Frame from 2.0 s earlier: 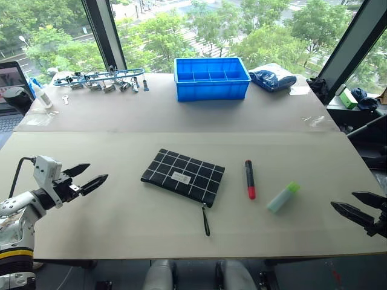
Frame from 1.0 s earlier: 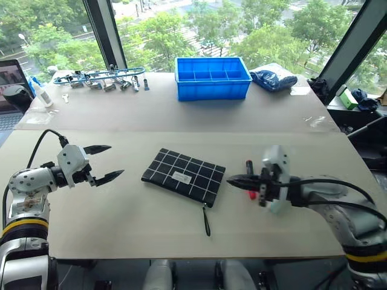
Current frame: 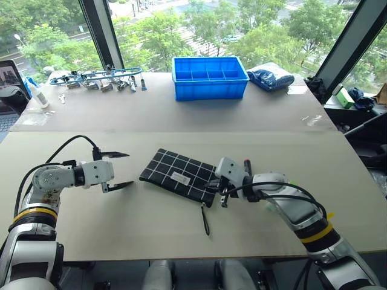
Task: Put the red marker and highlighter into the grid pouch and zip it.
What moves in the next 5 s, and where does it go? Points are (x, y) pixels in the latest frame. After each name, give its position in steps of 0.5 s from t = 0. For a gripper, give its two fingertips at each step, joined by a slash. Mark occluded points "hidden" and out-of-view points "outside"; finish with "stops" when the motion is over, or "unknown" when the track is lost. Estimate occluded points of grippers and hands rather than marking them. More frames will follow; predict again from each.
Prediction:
black grid pouch: (183, 176) (184, 176) (184, 176) (185, 176) (187, 176) (183, 179) (180, 170) (177, 161) (178, 154) (182, 150) (187, 146)
left gripper: (129, 155)/(134, 181) (137, 154)/(141, 180) (145, 154)/(147, 179) (153, 153)/(154, 177) (153, 164)/(154, 174) (149, 175)/(149, 178) (146, 175)/(147, 178) (143, 176)/(144, 178) (145, 173)/(146, 175) (150, 169)/(151, 171) (155, 166)/(156, 168)
right gripper: (206, 184)/(204, 186) (207, 184)/(206, 187) (208, 185)/(207, 187) (210, 185)/(209, 187) (212, 183)/(211, 185) (218, 167)/(216, 170) (222, 161)/(218, 168) (226, 155)/(220, 167) (227, 151)/(219, 165) (219, 153)/(214, 161) (210, 155)/(209, 156)

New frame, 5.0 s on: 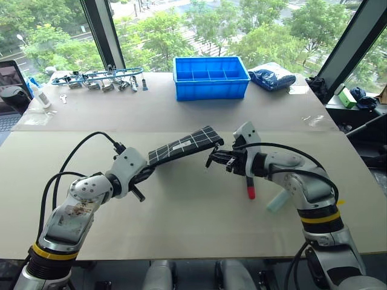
black grid pouch: (187, 146) (192, 145) (198, 144) (200, 142) (203, 145) (207, 143) (206, 142) (206, 142) (206, 141) (211, 140) (203, 149)
green highlighter: (283, 197) (283, 197) hidden (283, 197) (283, 197) (283, 197) (282, 196) (281, 195) (279, 193) (245, 163) (255, 163)
left gripper: (155, 166)/(156, 168) (160, 162)/(161, 165) (164, 160)/(165, 162) (166, 160)/(167, 163) (169, 160)/(170, 162) (171, 159)/(172, 162) (171, 158)/(172, 161) (170, 158)/(171, 160) (170, 157)/(171, 159) (174, 155)/(175, 158) (169, 158)/(171, 161)
right gripper: (210, 155)/(209, 156) (192, 155)/(191, 157) (184, 157)/(181, 161) (213, 148)/(203, 159) (252, 166)/(250, 185) (282, 176)/(288, 198) (278, 182)/(287, 203) (273, 183)/(280, 201) (275, 187)/(276, 198) (245, 156)/(240, 169) (253, 156)/(252, 167)

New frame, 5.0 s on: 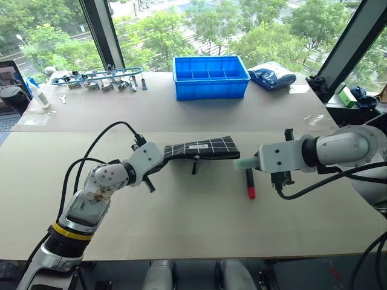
black grid pouch: (203, 149) (205, 155) (208, 155) (208, 155) (206, 153) (200, 149) (194, 145) (193, 146) (191, 148) (190, 151) (183, 151)
green highlighter: (255, 163) (241, 174) (244, 178) (244, 177) (244, 169) (242, 158) (228, 149) hidden hidden (203, 149) (196, 147)
left gripper: (169, 158)/(171, 161) (172, 160)/(173, 163) (174, 162)/(175, 165) (174, 164)/(175, 167) (174, 165)/(175, 167) (175, 166)/(176, 169) (177, 167)/(178, 170) (179, 167)/(180, 170) stops
right gripper: (253, 156)/(252, 167) (240, 169)/(238, 180) (242, 173)/(240, 184) (243, 172)/(241, 184) (243, 164)/(240, 175) (239, 154)/(237, 164) (219, 144)/(218, 154) (204, 144)/(203, 154) (203, 147)/(200, 156) (201, 149)/(197, 158) (195, 147)/(192, 157)

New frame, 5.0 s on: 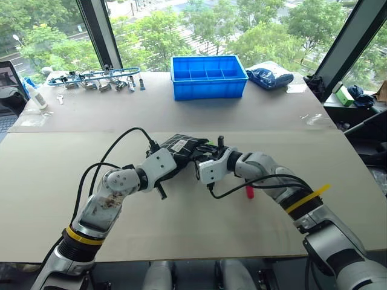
black grid pouch: (183, 151) (183, 152) (184, 155) (200, 147) (208, 151) (208, 155) (205, 160) (201, 164) (198, 163) (194, 167) (194, 168)
red and black marker: (250, 179) (250, 179) (250, 179) (250, 179) (250, 179) (250, 179) (250, 179) (250, 179) (256, 180) (254, 171) (244, 170)
green highlighter: (196, 147) (195, 147) hidden hidden (223, 158) (221, 162) (218, 167) (215, 173) (213, 173) (209, 177) (210, 177)
left gripper: (181, 167)/(182, 169) (182, 169)/(183, 171) (186, 170)/(187, 173) (193, 168)/(194, 170) (195, 164)/(196, 166) (189, 166)/(190, 169) (184, 173)/(184, 175) (177, 179)/(178, 181) (171, 174)/(172, 177) (165, 179)/(165, 181) (164, 178)/(164, 180)
right gripper: (195, 147)/(192, 157) (194, 149)/(191, 158) (201, 149)/(198, 160) (213, 137)/(210, 156) (247, 144)/(243, 167) (259, 152)/(251, 172) (256, 154)/(245, 172) (252, 156)/(240, 173) (251, 171)/(242, 179) (250, 165)/(244, 171) (243, 167)/(240, 174)

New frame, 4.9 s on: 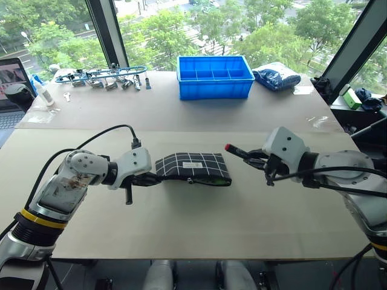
black grid pouch: (193, 169) (196, 166) (196, 162) (197, 161) (196, 159) (189, 159) (183, 156) (191, 163) (199, 165) (194, 168) (191, 167)
red and black marker: (248, 156) (233, 205) (233, 179) (231, 174) (218, 165) (205, 159) (199, 158) (209, 161) (217, 166) (210, 169) (208, 169)
green highlighter: (209, 178) (211, 176) hidden hidden hidden hidden (191, 154) hidden hidden hidden (201, 163)
left gripper: (163, 178)/(163, 180) (168, 180)/(168, 182) (172, 182)/(172, 185) (175, 182)/(175, 185) (177, 183)/(177, 185) (178, 186)/(178, 188) (181, 187)/(181, 189) (184, 188)/(184, 191) (185, 189)/(185, 191) stops
right gripper: (247, 153)/(243, 161) (233, 200)/(231, 209) (234, 175)/(231, 182) (229, 170)/(227, 176) (215, 162)/(213, 168) (203, 160)/(201, 166) (197, 159)/(195, 166) (205, 162)/(203, 169) (213, 167)/(210, 174) (206, 171)/(204, 178) (205, 170)/(202, 177)

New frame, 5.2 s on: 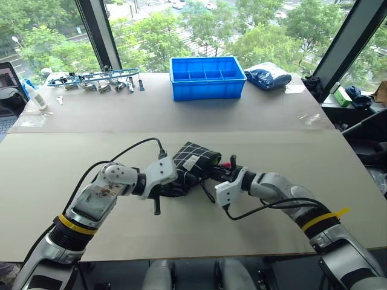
black grid pouch: (191, 166) (189, 165) (187, 165) (193, 160) (200, 151) (207, 143) (196, 157) stops
red and black marker: (209, 167) (203, 164) (201, 164) (212, 161) (213, 148) (213, 139) (203, 158) (201, 161) (200, 162) (201, 162) (203, 161)
green highlighter: (201, 163) (197, 161) hidden (203, 157) (210, 144) (218, 133) (210, 154) (208, 158) stops
left gripper: (186, 191)/(186, 193) (187, 190)/(187, 193) (187, 190)/(187, 193) (190, 184)/(190, 187) (193, 174)/(193, 177) (191, 165)/(192, 168) (176, 174)/(177, 177) (173, 176)/(173, 179) (175, 178)/(175, 181) (176, 178)/(177, 181) (178, 177)/(178, 180)
right gripper: (206, 168)/(203, 175) (200, 164)/(198, 171) (200, 161)/(198, 175) (225, 152)/(228, 172) (248, 149)/(244, 169) (270, 143)/(256, 162) (253, 152)/(249, 157) (224, 167)/(223, 169) (215, 161)/(214, 163) (217, 158)/(216, 160) (225, 158)/(224, 160)

